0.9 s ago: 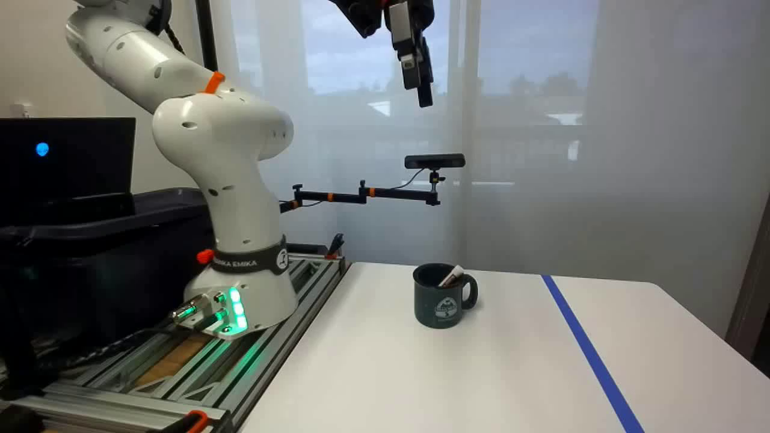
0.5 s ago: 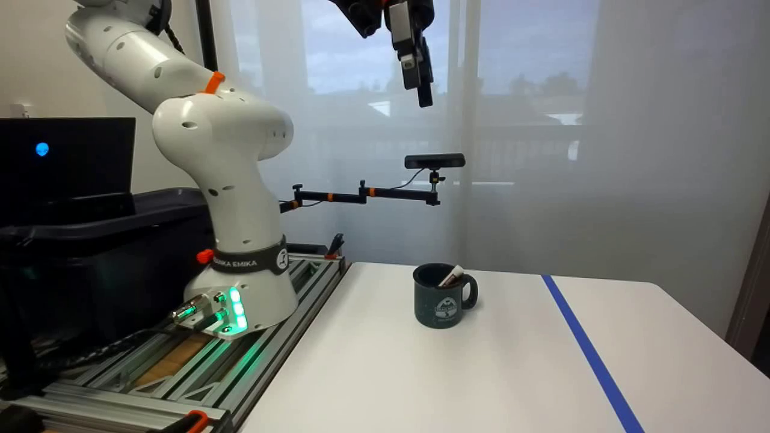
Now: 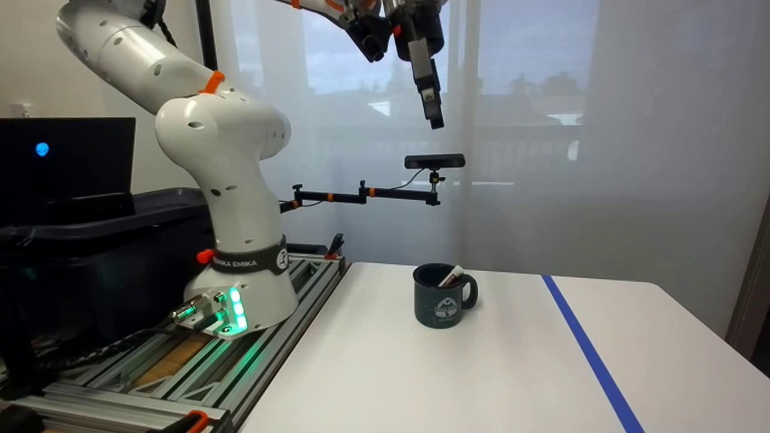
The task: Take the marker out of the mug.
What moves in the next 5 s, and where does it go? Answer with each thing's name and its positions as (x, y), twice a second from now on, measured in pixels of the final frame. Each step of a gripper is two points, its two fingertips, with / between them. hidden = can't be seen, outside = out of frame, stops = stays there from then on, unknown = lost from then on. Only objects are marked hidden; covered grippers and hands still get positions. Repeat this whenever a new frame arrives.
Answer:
gripper: (435, 120)/(439, 130) (455, 157)/(448, 155) (454, 189)/(447, 180) (453, 214)/(447, 200) (453, 228)/(446, 213) (445, 243)/(437, 227) (446, 259)/(439, 240) (455, 266)/(447, 249) (456, 273)/(451, 262) (457, 273)/(454, 266) (458, 275)/(455, 268)

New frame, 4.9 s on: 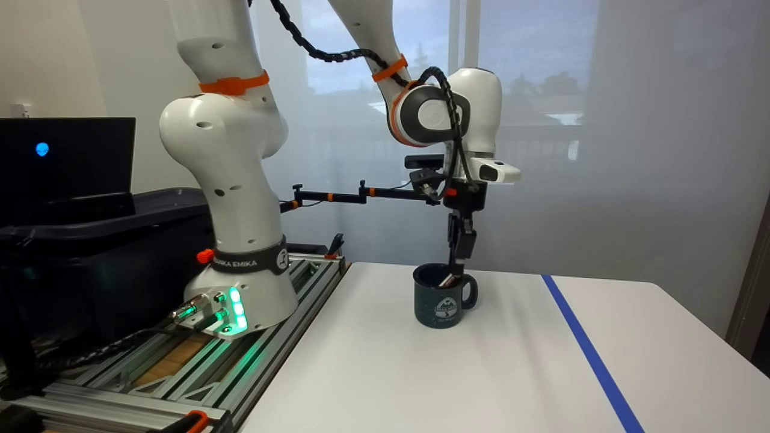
white marker with red-brown cap: (440, 286) (439, 272) (438, 258) (430, 236) (402, 269) (392, 310) (403, 338) (411, 349) (416, 355) (416, 365) (415, 367)
gripper: (458, 274)/(454, 267) (459, 271)/(457, 267) (454, 241)/(451, 237) (444, 215)/(444, 211) (416, 248)/(419, 242) (407, 303)/(411, 296) (424, 336)/(427, 329) (445, 352)/(447, 344) (463, 346)/(468, 324) (490, 303)/(490, 282) (495, 275)/(493, 258)

